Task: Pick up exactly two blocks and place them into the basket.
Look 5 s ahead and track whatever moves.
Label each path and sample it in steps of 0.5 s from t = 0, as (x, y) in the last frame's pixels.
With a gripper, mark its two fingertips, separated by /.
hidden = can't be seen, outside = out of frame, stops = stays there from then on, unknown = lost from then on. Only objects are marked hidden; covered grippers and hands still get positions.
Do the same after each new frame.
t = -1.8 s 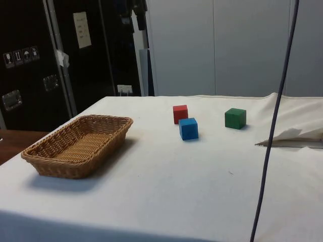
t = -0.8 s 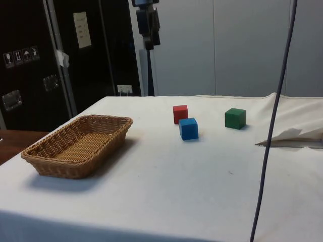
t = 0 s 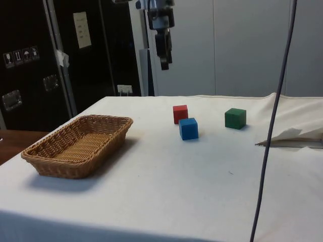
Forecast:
red cube: (181, 114) (181, 114) (181, 114) (181, 114) (181, 114) (181, 114) (179, 112) (178, 110) (175, 106) (168, 98) (160, 91)
black two-finger gripper: (165, 69)/(169, 63) (169, 85)/(171, 77) (173, 99)/(173, 91) (177, 110)/(177, 100) (180, 117)/(179, 109) (180, 119)/(179, 112) (178, 116)/(177, 110) (176, 114)/(175, 107) (172, 110)/(173, 104) (165, 102)/(167, 96) (156, 95)/(159, 89)

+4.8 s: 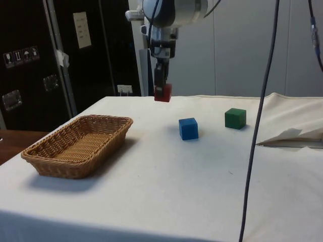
red cube: (163, 93) (156, 89) (150, 87) (142, 84) (133, 81) (119, 80) (101, 89) (87, 108) (78, 128) (73, 141) (73, 144)
black two-finger gripper: (159, 97)/(162, 90) (151, 92)/(155, 86) (145, 91)/(150, 85) (137, 88)/(143, 82) (127, 85)/(135, 79) (113, 85)/(122, 78) (94, 93)/(104, 85) (79, 114)/(89, 104) (70, 134)/(81, 120) (66, 143)/(78, 128) (68, 136)/(83, 123)

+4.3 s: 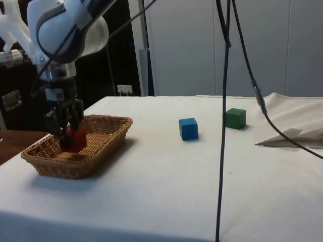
red cube: (73, 140) (73, 143) (74, 146) (74, 149) stops
black two-finger gripper: (65, 146)/(76, 130) (67, 139)/(81, 125) (69, 132)/(86, 119) (73, 125)/(92, 113) (87, 112)/(104, 101) (101, 100)/(117, 90) (116, 100)/(125, 90) (130, 103)/(133, 94) (143, 109)/(146, 98) (158, 116)/(161, 104) (172, 124)/(172, 112)

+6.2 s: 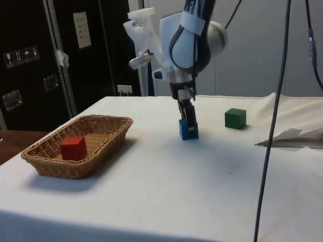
blue cube: (188, 129) (187, 127) (184, 123) (175, 110) (164, 97) (157, 91) (152, 90) (143, 96) (129, 102) (121, 102) (105, 106)
black two-finger gripper: (192, 135)/(187, 124) (192, 133)/(187, 123) (190, 130)/(186, 120) (180, 117)/(178, 108) (168, 104)/(168, 95) (160, 98)/(161, 89) (155, 97)/(156, 88) (146, 103)/(148, 93) (131, 109)/(135, 98) (122, 109)/(127, 99) (105, 113)/(111, 102)

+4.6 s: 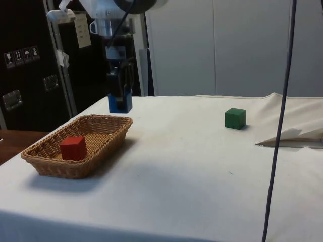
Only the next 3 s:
blue cube: (120, 102) (101, 107) (98, 120) (102, 128) (103, 130) (105, 133) (106, 135)
black two-finger gripper: (120, 109)/(126, 98) (101, 114)/(107, 103) (97, 128)/(105, 116) (101, 136)/(108, 124) (102, 129)/(111, 117) (102, 122)/(114, 110) (102, 115)/(116, 103)

